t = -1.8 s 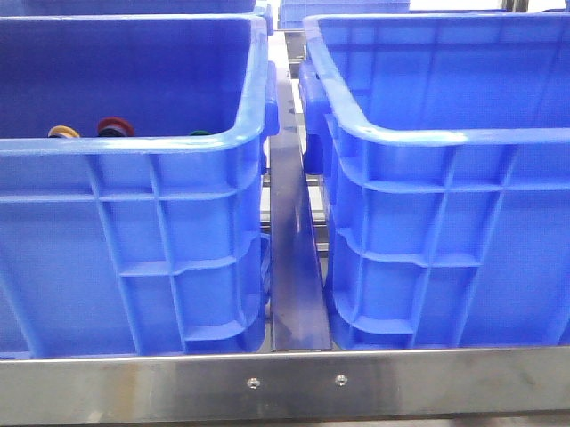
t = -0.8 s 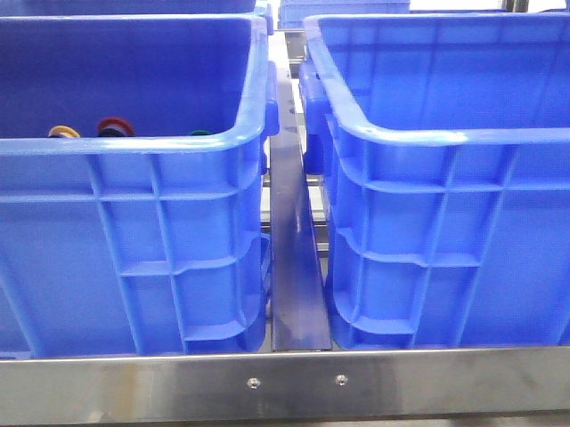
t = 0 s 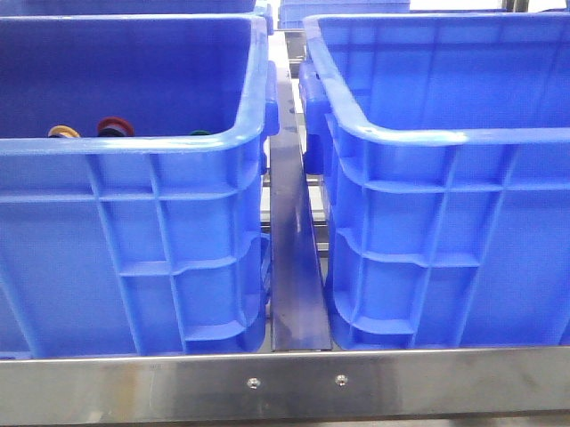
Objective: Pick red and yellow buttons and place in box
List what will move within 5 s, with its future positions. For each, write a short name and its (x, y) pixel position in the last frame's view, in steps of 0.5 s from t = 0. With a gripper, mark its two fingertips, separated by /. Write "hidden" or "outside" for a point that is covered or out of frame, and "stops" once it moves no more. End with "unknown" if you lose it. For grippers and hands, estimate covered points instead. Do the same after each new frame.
red push button: (114, 133) (114, 133) (114, 133) (114, 133) (114, 133) hidden (95, 34) hidden hidden hidden hidden
left gripper: outside outside (53, 139)/(133, 133) (56, 154)/(134, 147) (67, 175)/(129, 169) (76, 147)/(108, 144) (69, 85)/(98, 82) (153, 68)/(186, 65) (238, 51)/(275, 49) (289, 40)/(328, 39) (289, 40)/(328, 39)

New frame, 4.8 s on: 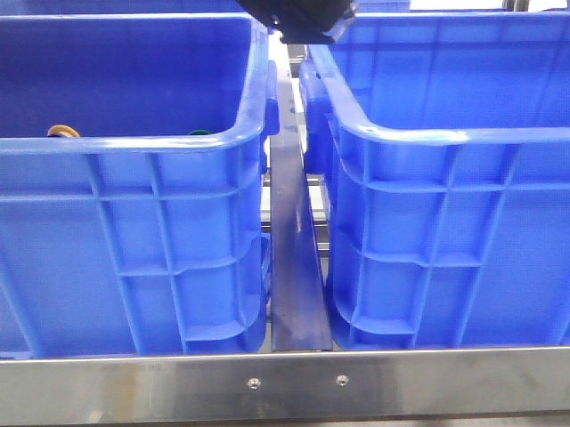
red push button: hidden hidden hidden hidden hidden hidden hidden hidden (499, 119) (486, 122) (478, 124)
right gripper: outside outside outside outside outside outside outside outside (483, 103)/(518, 105) (471, 106)/(507, 108) outside

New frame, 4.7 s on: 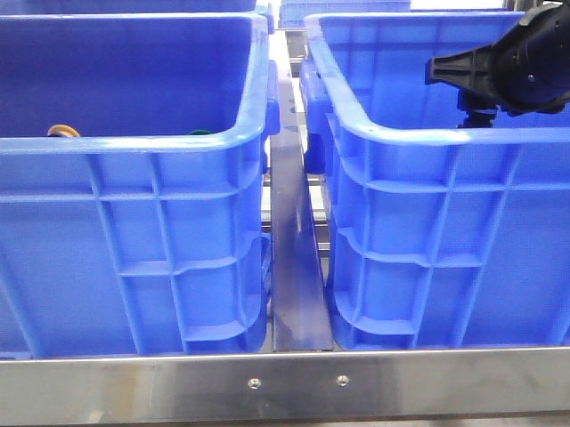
left gripper: outside outside outside outside outside outside outside (0, 107)/(34, 101) (2, 156)/(66, 149) (10, 164)/(58, 158) (18, 171)/(50, 167)

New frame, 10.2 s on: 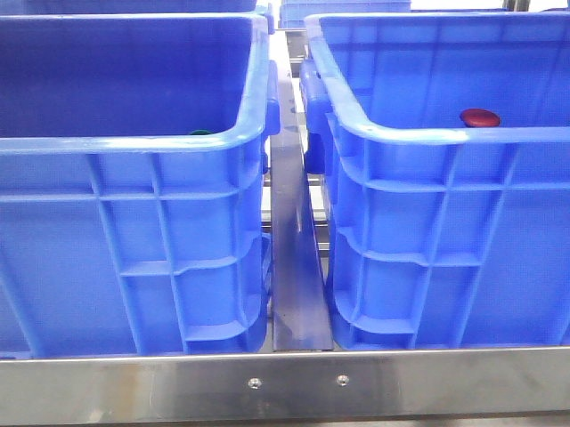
right gripper: outside outside (542, 122)/(568, 124) (525, 126)/(568, 130) outside outside outside outside outside outside outside

